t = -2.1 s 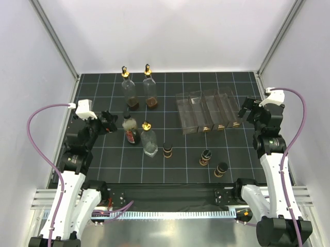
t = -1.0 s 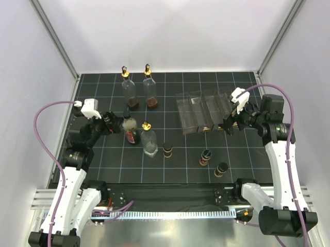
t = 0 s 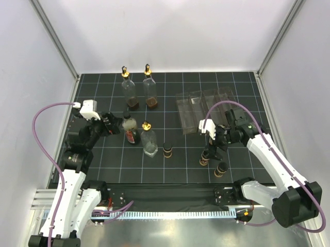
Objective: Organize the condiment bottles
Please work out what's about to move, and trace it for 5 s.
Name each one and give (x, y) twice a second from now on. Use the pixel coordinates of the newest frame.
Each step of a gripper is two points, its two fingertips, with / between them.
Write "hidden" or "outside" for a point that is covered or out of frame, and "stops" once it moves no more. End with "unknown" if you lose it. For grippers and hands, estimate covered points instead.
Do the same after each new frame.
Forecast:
small black-capped spice jar: (205, 157) (205, 157) (206, 157) (209, 147) (219, 116) (227, 92) (228, 89) (227, 93) stops
robot's right gripper: (207, 157)/(209, 140) (207, 163)/(207, 146) (204, 160)/(204, 151) (204, 150)/(205, 142) (217, 113)/(222, 108) (227, 88)/(234, 86) (227, 85)/(234, 85) (224, 89)/(231, 89) (222, 90)/(232, 90) (222, 88)/(237, 86) (220, 98)/(234, 90)

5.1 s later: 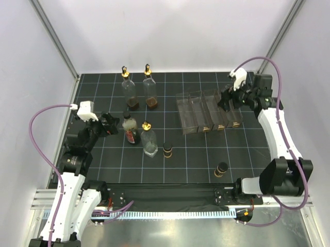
robot's left gripper: (100, 120)/(118, 119) (94, 123)/(112, 120) (99, 133)/(116, 129) (113, 142)/(127, 142) (127, 152)/(138, 157) (137, 161)/(146, 168) (157, 175)/(166, 190) (163, 157)/(178, 170) (167, 144)/(182, 151) (166, 138)/(180, 144) (165, 139)/(177, 144)
robot's right gripper: (218, 104)/(231, 96) (212, 131)/(222, 120) (211, 137)/(219, 126) (211, 138)/(219, 126) (211, 137)/(220, 126) (212, 137)/(221, 126) (212, 137)/(221, 126) (215, 135)/(225, 124) stops

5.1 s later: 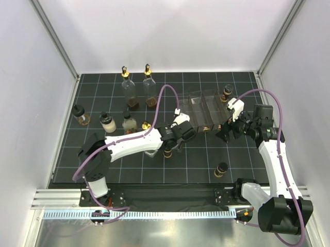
small black-capped spice jar: (168, 150) (168, 150) (168, 150) (171, 149) (189, 137) (210, 123) (218, 116) (214, 115) stops
robot's left gripper: (164, 140)/(176, 145) (164, 142)/(174, 146) (164, 144)/(173, 148) (167, 145)/(174, 148) (182, 134)/(190, 138) (213, 109)/(221, 111) (215, 112)/(222, 113) (214, 116)/(221, 117) (212, 115)/(219, 116) (202, 112)/(217, 114) (196, 105)/(214, 110)
robot's right gripper: (216, 134)/(227, 124) (217, 134)/(228, 124) (217, 134)/(228, 124) (217, 134)/(228, 123) (219, 132)/(231, 122) (244, 118)/(262, 118) (226, 133)/(238, 117) (211, 129)/(219, 112) (210, 123)/(214, 116) (210, 122)/(213, 116) (209, 120)/(213, 113)

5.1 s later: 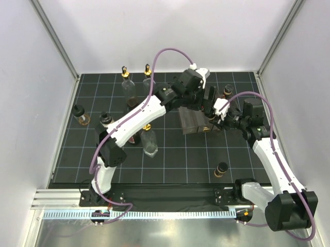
small black-capped spice jar: (212, 115) (223, 114) (229, 109) (232, 102) (233, 96) (234, 95) (233, 98) (232, 99) (228, 98) (219, 100) (217, 100)
robot's left gripper: (196, 104)/(214, 109) (192, 92)/(210, 96) (170, 96)/(188, 106) (167, 104)/(183, 115) (167, 104)/(183, 116) (167, 104)/(183, 116) (167, 105)/(183, 117) (169, 106)/(184, 117) (179, 111)/(191, 123) (199, 108)/(210, 122) (207, 105)/(219, 117)
robot's right gripper: (210, 120)/(213, 114) (216, 124)/(220, 118) (226, 113)/(231, 109) (227, 103)/(232, 100) (228, 98)/(234, 96) (229, 91)/(235, 89) (228, 99)/(233, 98) (226, 102)/(231, 100) (224, 93)/(229, 91) (212, 100)/(216, 99) (208, 103)/(211, 102)

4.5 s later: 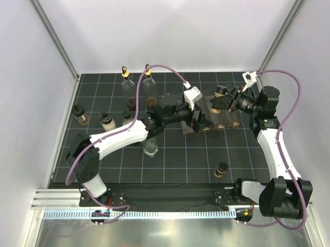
small black-capped spice jar: (218, 100) (217, 100) (216, 101) (215, 102) (210, 99) (204, 97) (205, 100) (204, 102) (203, 102) (214, 101) (227, 101)
robot's left gripper: (201, 109)/(212, 123) (207, 104)/(219, 116) (210, 108)/(217, 114) (209, 108)/(215, 114) (207, 109)/(212, 115) (198, 105)/(203, 110) (199, 109)/(204, 114) (199, 110)/(203, 116) (199, 110)/(203, 116) (193, 102)/(205, 118) (182, 95)/(196, 110)
robot's right gripper: (211, 100)/(214, 99) (208, 103)/(210, 103) (208, 103)/(210, 102) (208, 103)/(211, 102) (207, 106)/(210, 104) (206, 109)/(210, 106) (206, 100)/(212, 96) (202, 104)/(207, 101) (202, 104)/(205, 102) (208, 99)/(212, 97) (226, 102)/(232, 99)

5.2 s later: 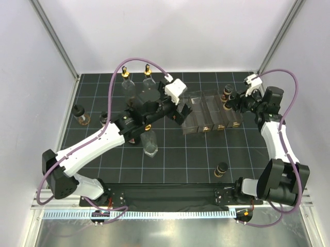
small black-capped spice jar: (230, 101) (233, 101) (232, 98) (231, 100) (231, 104) (231, 107) stops
robot's left gripper: (176, 94)/(191, 110) (167, 96)/(182, 111) (162, 98)/(178, 114) (160, 99)/(175, 115) stops
robot's right gripper: (229, 101)/(235, 98) (231, 100)/(237, 98) (229, 97)/(236, 95) (228, 101)/(234, 98) (228, 103)/(234, 100) (228, 106)/(234, 104) (228, 106)/(234, 104) (227, 107)/(235, 105) (229, 102)/(241, 97) (226, 119)/(235, 108) (221, 154)/(222, 140)

